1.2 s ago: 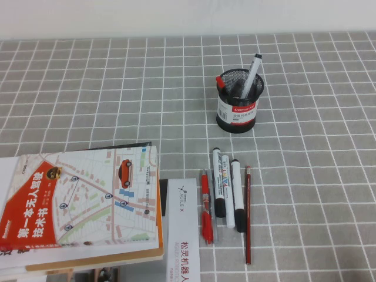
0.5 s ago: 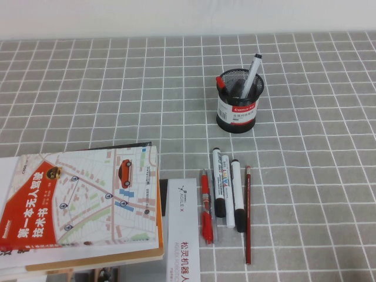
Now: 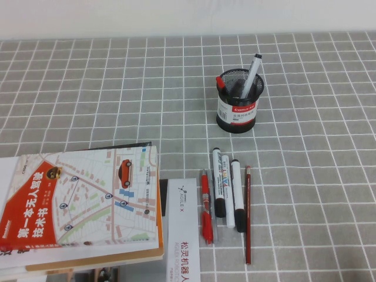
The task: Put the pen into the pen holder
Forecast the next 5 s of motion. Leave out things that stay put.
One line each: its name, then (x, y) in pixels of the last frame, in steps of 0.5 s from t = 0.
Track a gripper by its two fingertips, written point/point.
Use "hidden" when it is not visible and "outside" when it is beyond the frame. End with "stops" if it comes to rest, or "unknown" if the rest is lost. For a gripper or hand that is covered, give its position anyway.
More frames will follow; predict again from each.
white marker with black cap: (237, 196) (237, 196) (237, 196) (237, 196) (237, 196) (237, 196) (237, 196) (237, 195) (238, 193) (238, 191) (239, 157)
dark red pencil: (248, 214) (248, 214) (248, 214) (248, 214) (248, 214) (248, 214) (248, 214) (249, 214) (256, 214) (262, 214) (264, 214)
robot's right gripper: outside outside outside outside outside (341, 159)/(341, 159) (272, 171)/(272, 171) (233, 178)/(247, 172) (235, 192)/(246, 188) (235, 191)/(241, 189) (219, 168)/(225, 166)

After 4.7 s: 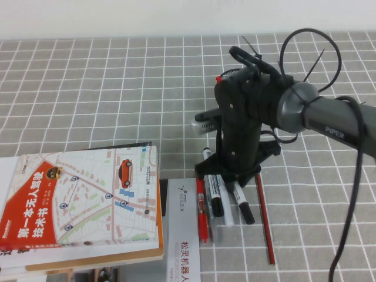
white marker with black cap: (238, 190) (240, 135) (243, 80) (243, 44) (232, 87) stops
robot's right gripper: (232, 187)/(238, 185) (230, 142)/(237, 140) (256, 30)/(263, 29) (237, 44)/(243, 43) (240, 35)/(253, 34) (341, 20)/(341, 20) outside outside outside outside outside

